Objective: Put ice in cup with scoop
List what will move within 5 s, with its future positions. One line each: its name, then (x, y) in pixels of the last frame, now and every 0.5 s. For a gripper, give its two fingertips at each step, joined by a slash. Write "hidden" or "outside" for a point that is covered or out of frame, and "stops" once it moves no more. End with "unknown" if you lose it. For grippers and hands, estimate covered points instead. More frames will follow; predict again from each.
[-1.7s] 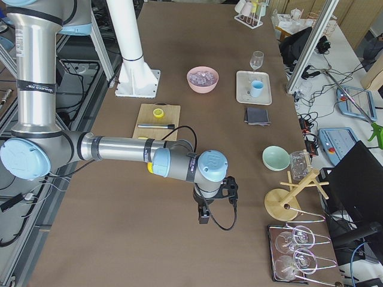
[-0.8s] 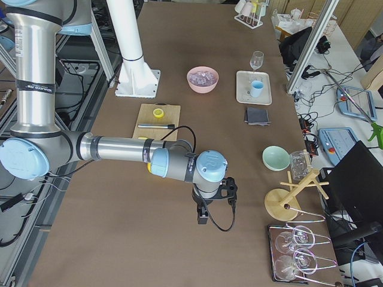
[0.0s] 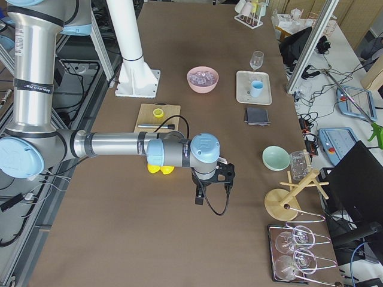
metal scoop: (210, 163) (210, 163) (210, 163) (210, 163) (210, 163) (210, 163) (210, 163) (216, 158) (225, 146) (233, 127) (228, 112)
robot's left gripper: (218, 1)/(214, 5) (222, 17)/(215, 22) (222, 32)/(212, 37) (221, 42)/(210, 45) (221, 49)/(210, 51) (220, 55)/(209, 57) (217, 61)/(205, 62) (213, 66)/(201, 67) (213, 68)/(201, 70) (212, 71)/(200, 73) (212, 72)/(200, 73)
robot's right gripper: (203, 180)/(200, 201) (204, 163)/(199, 181) (202, 150)/(196, 165) (196, 149)/(193, 164) (191, 152)/(189, 165) (187, 158)/(186, 167) (186, 159)/(185, 164) (189, 160)/(189, 163) (201, 152)/(203, 156) (209, 137)/(211, 141) (208, 127)/(211, 130)

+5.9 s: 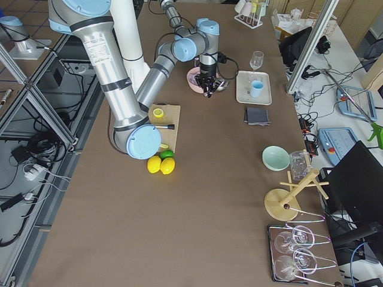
metal scoop: (218, 85) (209, 81) (203, 77) (204, 77) (204, 77) (204, 78) stops
robot's right gripper: (205, 95)/(208, 97) (193, 86)/(197, 87) (192, 79)/(195, 80) (194, 79)/(198, 80) (196, 78)/(199, 78) (195, 79)/(199, 79) (195, 83)/(199, 83) (195, 91)/(199, 91) (194, 96)/(198, 97) (192, 98)/(195, 98) (192, 98)/(195, 99)

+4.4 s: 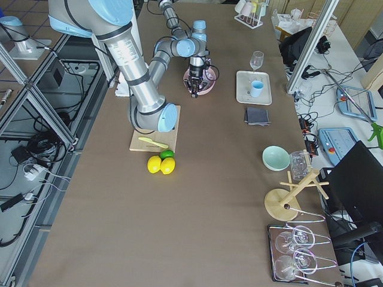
metal scoop: (202, 81) (205, 81) (208, 80) (213, 80) (222, 81) (231, 82) (239, 83) (247, 84) (253, 84) stops
robot's left gripper: (206, 75)/(194, 76) (206, 75)/(194, 76) (206, 75)/(194, 76) (206, 75)/(194, 76) (206, 75)/(194, 76) (206, 71)/(193, 71) (206, 63)/(195, 63) (207, 54)/(196, 55) (216, 43)/(206, 47) (226, 21)/(220, 27) (226, 1)/(224, 7)
robot's right gripper: (192, 97)/(195, 98) (192, 98)/(195, 99) (194, 98)/(197, 99) (197, 95)/(200, 96) (200, 94)/(203, 96) (212, 97)/(215, 98) (229, 97)/(232, 99) (238, 95)/(241, 96) (240, 93)/(243, 95) (242, 91)/(246, 92) (245, 89)/(249, 90)

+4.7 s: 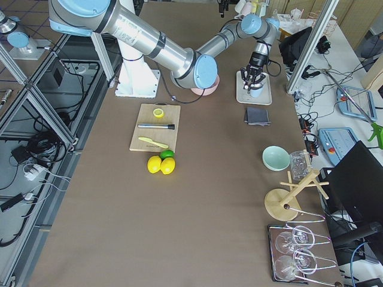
metal scoop: (256, 83) (255, 82) (255, 81) (256, 82) (257, 82) (253, 93) (246, 108) (238, 137) (231, 164) (227, 175) (220, 182)
robot's left gripper: (227, 12)/(223, 18) outside/(225, 4) outside outside outside outside/(218, 0) outside/(217, 1) stops
robot's right gripper: (244, 90)/(247, 91) (245, 89)/(248, 90) (244, 87)/(248, 88) (246, 86)/(249, 87) (247, 89)/(251, 90) (243, 92)/(247, 93) (225, 113)/(228, 115) (205, 147)/(206, 150) (200, 167)/(200, 171) (198, 175)/(198, 179) (196, 177)/(196, 182)

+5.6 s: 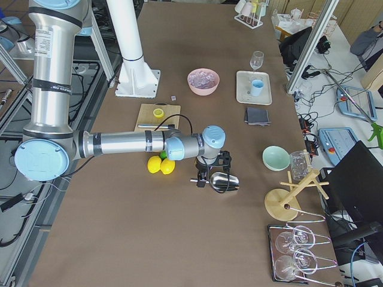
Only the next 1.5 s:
robot's right gripper: (198, 167)/(198, 185) (194, 176)/(194, 196) (192, 180)/(191, 201) (192, 181)/(192, 202)

